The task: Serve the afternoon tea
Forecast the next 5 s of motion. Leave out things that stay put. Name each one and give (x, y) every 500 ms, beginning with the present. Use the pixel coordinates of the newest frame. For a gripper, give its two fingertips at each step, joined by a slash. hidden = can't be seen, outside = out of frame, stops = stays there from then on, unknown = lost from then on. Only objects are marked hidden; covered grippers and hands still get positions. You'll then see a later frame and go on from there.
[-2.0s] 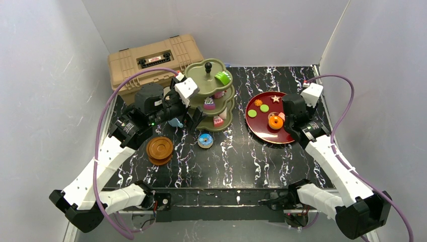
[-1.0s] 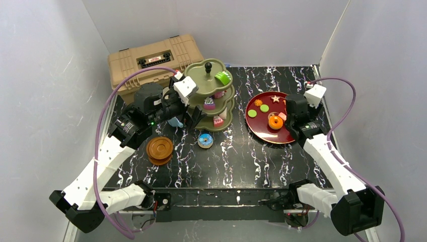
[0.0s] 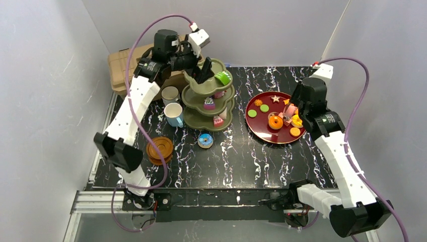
metal serving tongs: (290, 108) (277, 100) (270, 95) (267, 94) (266, 95) (263, 99) (250, 113) (239, 122) (235, 123) (233, 124) (235, 131)
pink roll cake: (290, 112) (270, 110) (259, 107) (254, 107) (252, 108) (250, 110) (237, 123) (226, 129) (221, 128) (218, 126) (216, 125)
purple cake slice: (209, 104) (209, 104) (209, 104) (213, 105) (217, 105) stops
red-pink cake wedge: (218, 121) (218, 121) (219, 121) (221, 121) (225, 120) stops
robot's left gripper: (202, 59)/(214, 74) (205, 59)/(210, 71) (212, 66)/(215, 74) (214, 70)/(216, 74) (214, 68)/(217, 71) (209, 71)/(214, 73) (200, 64)/(219, 71) (194, 63)/(213, 74) (193, 70)/(211, 83) stops
robot's right gripper: (297, 92)/(306, 94) (281, 87)/(289, 88) (272, 85)/(280, 86) (270, 85)/(277, 87) (270, 85)/(277, 87) (269, 87)/(276, 89) (255, 105)/(261, 108) (241, 115)/(247, 117) (240, 113)/(245, 116) (237, 115)/(243, 119) (239, 113)/(246, 117)

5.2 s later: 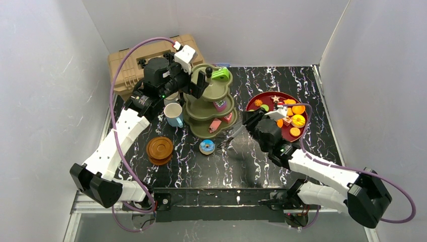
metal serving tongs: (236, 133) (242, 129) (252, 120) (258, 113) (261, 109) (265, 103) (258, 92) (246, 82) (242, 83) stops
robot's left gripper: (190, 70)/(209, 83) (193, 74)/(210, 88) (232, 116)/(235, 141) (248, 102)/(255, 124) (251, 99)/(261, 120) (255, 104)/(259, 113) (256, 98)/(257, 102) (246, 84)/(248, 88) (244, 91)/(246, 95) (237, 83)/(246, 101) (233, 89)/(240, 102)
robot's right gripper: (244, 111)/(249, 114) (249, 112)/(253, 113) (265, 90)/(270, 92) (268, 92)/(273, 95) (268, 90)/(272, 93) (271, 89)/(275, 92) (265, 80)/(274, 85) (246, 81)/(265, 80) (231, 83)/(245, 80) (236, 82)/(240, 81) (237, 80)/(241, 80)

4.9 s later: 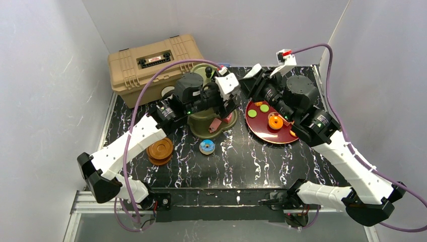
metal serving tongs: (242, 84) (242, 88) (244, 91) (253, 96) (268, 110) (272, 116) (274, 122) (271, 129) (268, 144) (263, 153) (259, 162)
robot's left gripper: (232, 88)/(241, 104) (234, 91)/(237, 95) (234, 90)/(236, 95) (221, 82)/(235, 104) (188, 73)/(205, 90) (154, 78)/(173, 85) (152, 81)/(171, 86) (158, 83)/(174, 89) (193, 106)/(200, 127) (207, 107)/(211, 128) (206, 106)/(210, 128)
robot's right gripper: (237, 80)/(241, 80) (236, 81)/(241, 82) (234, 82)/(237, 83) (247, 89)/(252, 89) (269, 102)/(274, 102) (277, 101)/(291, 104) (279, 102)/(288, 104) (278, 104)/(278, 104) (272, 97)/(272, 98) (263, 128)/(268, 129) (250, 152)/(260, 151)

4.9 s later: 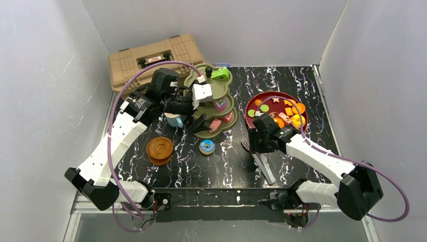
metal serving tongs: (259, 162) (259, 162) (256, 162) (246, 153) (235, 144) (229, 137) (228, 132) (230, 131) (237, 109) (239, 80) (239, 78)
robot's left gripper: (206, 106)/(210, 128) (203, 106)/(208, 130) (202, 109)/(206, 133) (207, 131)/(200, 154) (223, 129)/(214, 137) (229, 126)/(222, 130) (228, 125)/(222, 129) (226, 125)/(224, 127) (229, 104)/(228, 108) (226, 79)/(229, 83) (226, 79)/(229, 84)
robot's right gripper: (250, 151)/(261, 150) (253, 154)/(262, 152) (261, 153)/(262, 153) (245, 135)/(245, 135) (231, 131)/(231, 131) (232, 131)/(232, 131) (230, 127)/(230, 127) (228, 128)/(234, 126) (243, 98)/(264, 94) (241, 84)/(260, 83) (230, 74)/(246, 75)

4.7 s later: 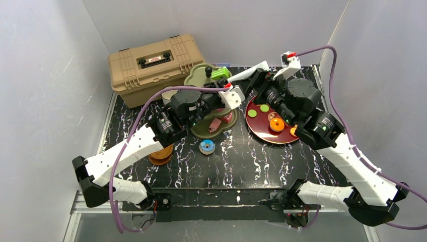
metal serving tongs: (239, 78) (238, 78) (239, 78) (245, 84) (260, 105) (270, 121) (270, 122) (271, 124) stops
robot's left gripper: (226, 79)/(229, 84) (225, 79)/(228, 84) (225, 81)/(228, 86) (222, 78)/(233, 99) (217, 81)/(232, 106) (207, 86)/(222, 109) (202, 89)/(218, 109) (201, 87)/(217, 107) (200, 86)/(217, 106) stops
robot's right gripper: (232, 81)/(251, 82) (224, 74)/(238, 75) (227, 73)/(235, 74) (229, 76)/(234, 76) (256, 96)/(263, 96) (275, 106)/(283, 106) (277, 106)/(284, 107) (276, 106)/(283, 107) (276, 104)/(283, 105) (274, 103)/(284, 104) (272, 104)/(282, 104)

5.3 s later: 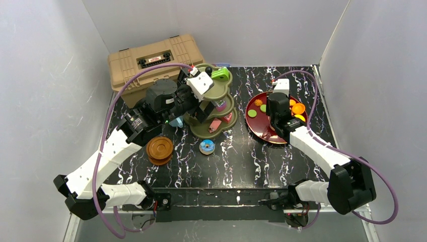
metal serving tongs: (271, 126) (271, 125) (272, 119) (271, 122) (274, 121) (279, 117) (283, 114) stops
robot's left gripper: (198, 84)/(215, 103) (197, 82)/(215, 101) (194, 79)/(212, 99) (192, 79)/(211, 98) (192, 78)/(210, 97) stops
robot's right gripper: (273, 105)/(281, 105) (271, 105)/(279, 105) (270, 97)/(278, 96) (270, 103)/(277, 102) (275, 100)/(282, 99) (283, 94)/(290, 95) (284, 93)/(292, 93) (283, 92)/(292, 92) (283, 93)/(291, 93) (283, 98)/(292, 99) (286, 95)/(293, 95)

